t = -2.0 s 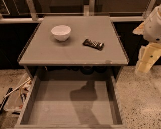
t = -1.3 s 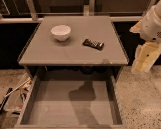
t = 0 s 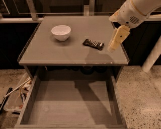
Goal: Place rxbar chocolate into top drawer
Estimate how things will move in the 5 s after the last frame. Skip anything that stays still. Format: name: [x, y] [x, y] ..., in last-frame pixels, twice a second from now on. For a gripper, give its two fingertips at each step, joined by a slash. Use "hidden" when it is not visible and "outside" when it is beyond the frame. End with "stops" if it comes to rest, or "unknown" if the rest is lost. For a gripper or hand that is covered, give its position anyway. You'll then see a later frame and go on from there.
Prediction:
robot gripper: [110, 51]/[112, 43] [107, 49]/[108, 41] [104, 48]/[107, 40] [101, 48]/[104, 40] [99, 49]/[102, 41] [97, 50]/[100, 42] [95, 51]/[98, 43] [94, 51]/[98, 43] [93, 51]/[97, 43] [94, 50]/[97, 42] [94, 49]/[97, 42]

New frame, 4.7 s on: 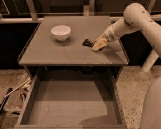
black rxbar chocolate bar: [93, 45] [94, 45] [94, 45] [96, 45] [100, 42] [107, 45] [116, 51] [118, 62] [116, 73] [113, 78] [103, 84]
robot gripper: [94, 49]/[97, 42] [95, 49]/[97, 42] [96, 49]/[98, 42] [98, 48]/[100, 41] [103, 45]/[104, 39] [110, 49]/[111, 41] [118, 56]/[120, 46] [120, 68]/[121, 57] [118, 79]/[118, 68] [115, 84]/[115, 73] [105, 90]/[106, 79]

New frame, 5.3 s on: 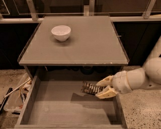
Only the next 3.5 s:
black rxbar chocolate bar: [95, 89] [86, 95] [83, 97] [84, 96] [85, 94] [85, 94] [85, 92] [87, 94]
robot gripper: [97, 95]/[97, 85] [87, 101]/[88, 90] [83, 103]/[85, 93] [84, 101]/[87, 91] [86, 99]/[88, 90] [85, 98]/[88, 90] [86, 97]/[89, 88] [85, 98]/[90, 86]

